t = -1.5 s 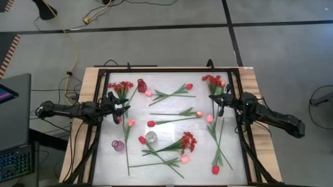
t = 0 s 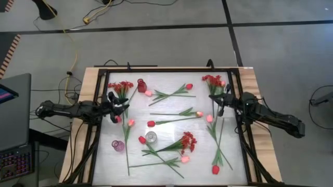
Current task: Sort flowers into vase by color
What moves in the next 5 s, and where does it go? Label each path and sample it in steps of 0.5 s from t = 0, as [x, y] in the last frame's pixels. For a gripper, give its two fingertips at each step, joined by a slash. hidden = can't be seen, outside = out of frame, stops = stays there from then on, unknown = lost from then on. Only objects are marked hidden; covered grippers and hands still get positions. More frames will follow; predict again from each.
red flower bunch: [212, 87] [212, 87] [212, 87] [212, 87] [212, 87] [212, 87] [212, 87] [212, 87] [211, 84] [200, 75] [180, 63]
robot's left gripper: [128, 99]/[129, 105] [131, 91]/[134, 97] [134, 83]/[137, 90] [139, 82]/[141, 89] [142, 83]/[144, 90] [144, 77]/[147, 84] [144, 78]/[147, 84] [143, 78]/[146, 85] [144, 81]/[146, 88] [144, 82]/[145, 89] [131, 74]/[134, 80]
robot's right gripper: [208, 96]/[209, 95] [210, 94]/[210, 92] [206, 90]/[207, 88] [204, 88]/[206, 85] [203, 90]/[209, 85] [209, 93]/[217, 90] [210, 97]/[217, 95] [209, 96]/[216, 95] [212, 96]/[212, 96] [201, 80]/[202, 80] [178, 72]/[179, 72]

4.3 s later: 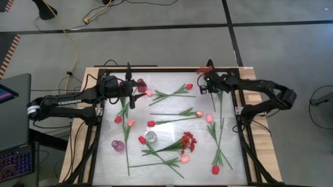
red flower bunch: [208, 79] [188, 67] [168, 55] [148, 51] [141, 54] [139, 59] [138, 63] [134, 64] stops
robot's left gripper: [146, 86]/[147, 93] [135, 76]/[138, 82] [130, 74]/[134, 80] [129, 73]/[133, 79] [129, 76]/[133, 82] [129, 77]/[133, 82] [129, 77]/[133, 82] [129, 77]/[133, 82] [129, 78]/[133, 84] [119, 82]/[124, 84] [120, 97]/[125, 98]
robot's right gripper: [208, 88]/[209, 88] [187, 72]/[188, 72] [164, 68]/[164, 68] [143, 63]/[143, 62] [140, 65]/[140, 64] [139, 70]/[139, 69] [139, 75]/[139, 74] [138, 77]/[141, 73] [143, 83]/[148, 75] [159, 91]/[163, 82] [165, 94]/[169, 86]

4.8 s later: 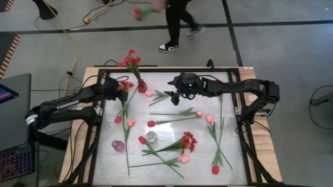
red flower bunch: [121, 93] [122, 93] [121, 92] [120, 82] [114, 72] [105, 63] [115, 62] [141, 70] [142, 65] [144, 65] [145, 66]
red tulip: [125, 108] [125, 108] [125, 108] [124, 102] [124, 98] stops
robot's left gripper: [119, 93]/[125, 94] [120, 101]/[126, 102] [120, 102]/[126, 104] [122, 97]/[122, 97] [115, 84]/[116, 84] [105, 75]/[105, 75] [128, 77]/[128, 77] [146, 75]/[146, 76] [145, 69]/[146, 70] [146, 70]/[146, 71] [148, 71]/[148, 72]

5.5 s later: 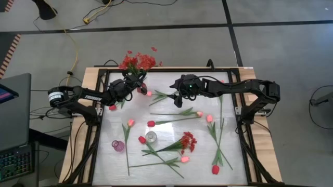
red flower bunch: [181, 144] [181, 144] [181, 144] [181, 144] [181, 144] [181, 144] [181, 144] [186, 137] [193, 129] [200, 120] [195, 102]
robot's left gripper: [145, 73]/[146, 74] [143, 71]/[147, 75] [141, 75]/[146, 80] [143, 89]/[146, 94] [146, 100]/[147, 106] [146, 104]/[147, 110] [147, 106]/[147, 112] [146, 106]/[147, 112] [146, 105]/[147, 111] [146, 101]/[147, 107] [147, 97]/[149, 103]
robot's right gripper: [167, 96]/[170, 88] [167, 96]/[170, 88] [167, 96]/[170, 88] [167, 112]/[166, 102] [166, 139]/[164, 128] [164, 152]/[162, 142] [167, 154]/[166, 144] [170, 154]/[169, 145] [175, 145]/[174, 145] [188, 126]/[188, 125] [186, 100]/[186, 100]

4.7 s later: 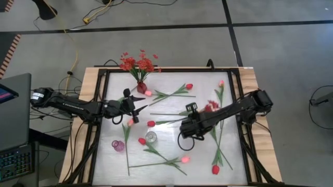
red flower bunch: [203, 112] [190, 95] [175, 96] [171, 95] [168, 94] [164, 94] [157, 86] [149, 78] [140, 73] [135, 70] [137, 66]
robot's left gripper: [145, 99]/[147, 105] [150, 98]/[152, 104] [153, 101]/[154, 106] [154, 104]/[155, 109] [155, 106]/[154, 110] [154, 109]/[154, 111] [155, 107]/[155, 107] [152, 93]/[152, 94] [138, 83]/[138, 83] [137, 76]/[137, 76] [139, 72]/[139, 73]
robot's right gripper: [193, 115]/[193, 114] [179, 98]/[179, 98] [164, 103]/[163, 103] [161, 104]/[160, 104] [157, 105]/[156, 105] [155, 105]/[154, 105] [156, 109]/[153, 108] [164, 116]/[160, 111] [172, 115]/[169, 108] [167, 114]/[165, 109] [167, 115]/[165, 110]

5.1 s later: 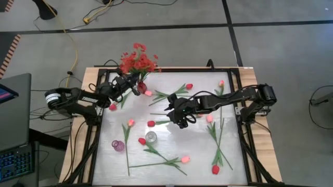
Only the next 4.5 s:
red flower bunch: [137, 65] [140, 66] [140, 65] [142, 65] [142, 66] [145, 69] [150, 68] stops
robot's left gripper: [141, 72]/[141, 72] [143, 73]/[143, 73] [142, 72]/[142, 72] [144, 74]/[145, 74] [143, 75]/[144, 76] [144, 76]/[146, 79] [143, 77]/[146, 80] [140, 81]/[142, 84] [139, 87]/[141, 90] [137, 91]/[139, 94]
robot's right gripper: [167, 115]/[165, 110] [167, 116]/[165, 110] [167, 116]/[165, 110] [167, 116]/[165, 111] [167, 116]/[165, 111] [167, 116]/[165, 111] [167, 116]/[165, 110] [165, 111]/[164, 106] [156, 90]/[158, 85] [149, 84]/[152, 80]

